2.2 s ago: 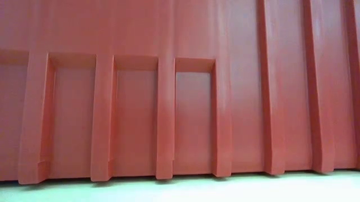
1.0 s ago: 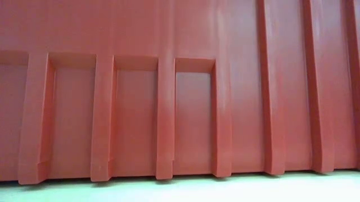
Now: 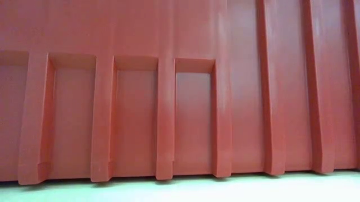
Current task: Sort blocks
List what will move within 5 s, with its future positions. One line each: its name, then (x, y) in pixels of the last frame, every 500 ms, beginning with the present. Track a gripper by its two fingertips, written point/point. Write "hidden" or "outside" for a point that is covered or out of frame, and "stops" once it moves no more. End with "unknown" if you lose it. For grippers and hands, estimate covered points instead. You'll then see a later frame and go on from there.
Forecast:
red plastic bin: (180, 88) (180, 88) (180, 88) (206, 88) (232, 89) (250, 87) (263, 82) (270, 80) stops
black robot gripper: outside outside outside outside (144, 59)/(146, 57) (146, 55)/(147, 53) (149, 48)/(150, 46) (151, 43)/(152, 41) (151, 40)/(153, 38) (165, 66)/(166, 64) (169, 87)/(170, 85)

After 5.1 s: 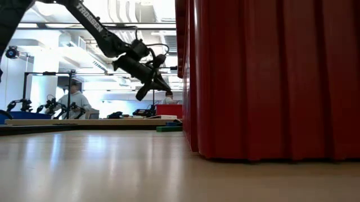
blue block: (173, 127) (173, 127) (173, 127) (173, 127) (160, 127) (147, 127) stops
blue block: (170, 126) (170, 126) (170, 126) (170, 126) (170, 126) (170, 126) (170, 126) (170, 126) (165, 126) (161, 126) (161, 126)
black robot gripper: (169, 91)/(171, 89) (169, 108)/(171, 105) (172, 117)/(174, 116) (177, 121)/(179, 119) (165, 123)/(167, 122) (161, 106)/(163, 105) (169, 105)/(171, 103) (172, 118)/(174, 117) (162, 125)/(164, 124) (159, 118)/(161, 117) (164, 111)/(166, 109)

